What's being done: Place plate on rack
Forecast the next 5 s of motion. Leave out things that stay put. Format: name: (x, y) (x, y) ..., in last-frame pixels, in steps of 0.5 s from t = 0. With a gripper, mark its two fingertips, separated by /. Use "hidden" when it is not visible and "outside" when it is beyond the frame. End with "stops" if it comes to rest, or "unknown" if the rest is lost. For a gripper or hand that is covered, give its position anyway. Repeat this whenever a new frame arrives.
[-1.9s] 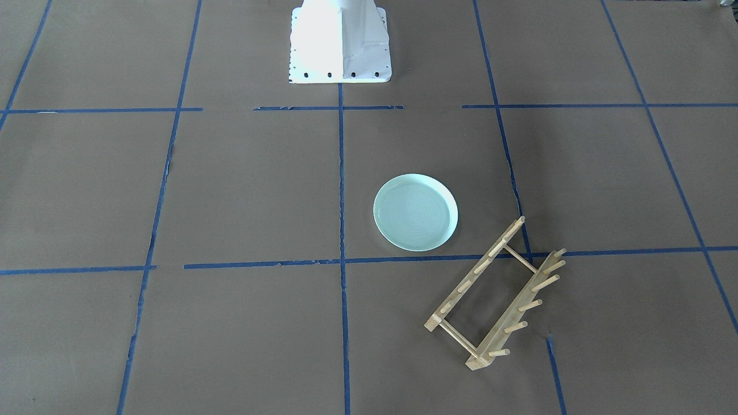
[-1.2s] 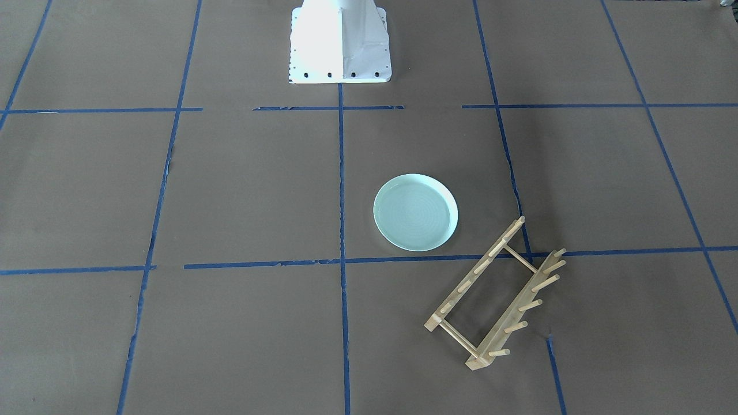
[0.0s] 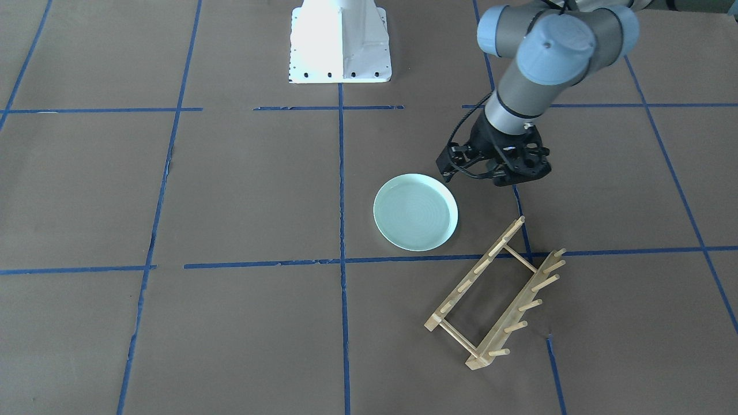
pale green round plate: (415, 212) (415, 212) (415, 212) (415, 212) (415, 212) (415, 212) (420, 215) (425, 218) (461, 235) (505, 256) (530, 275)
robot's left gripper: (489, 172)/(449, 179) (437, 198)/(397, 205) (412, 211)/(373, 214) (405, 218)/(370, 220) (398, 219)/(366, 220) (395, 219)/(368, 219) (387, 219)/(378, 220) (384, 218)/(383, 218) (410, 220)/(409, 220) (502, 233)/(502, 234) (560, 273)/(561, 273)

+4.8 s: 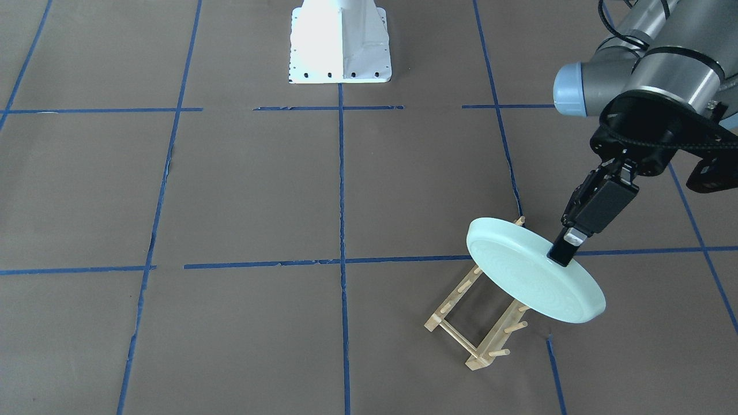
pale green round plate: (535, 270) (519, 285) (510, 294) (504, 300) (498, 306) (494, 311) (491, 314) (488, 317) stops
robot's left gripper: (554, 261)/(555, 261) (541, 283)/(541, 283) (525, 292)/(525, 292) (522, 301)/(522, 301) (510, 306)/(510, 306) (494, 304)/(494, 304) (489, 302)/(488, 303) (504, 293)/(492, 298) (565, 257)/(536, 266) (670, 224)/(629, 230) outside/(735, 181)

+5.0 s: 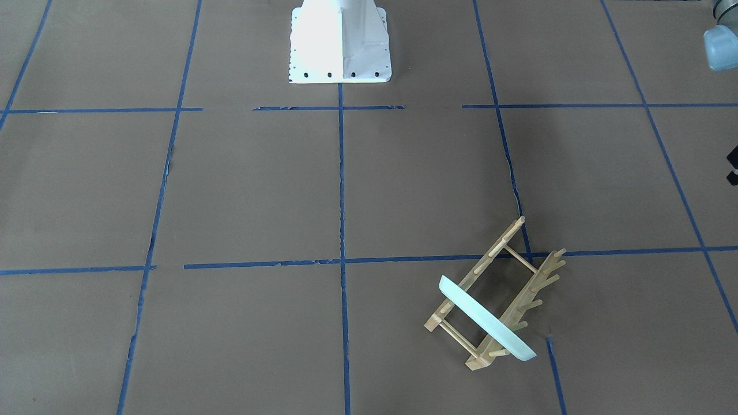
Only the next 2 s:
robot's left gripper: outside/(731, 183) outside outside stops

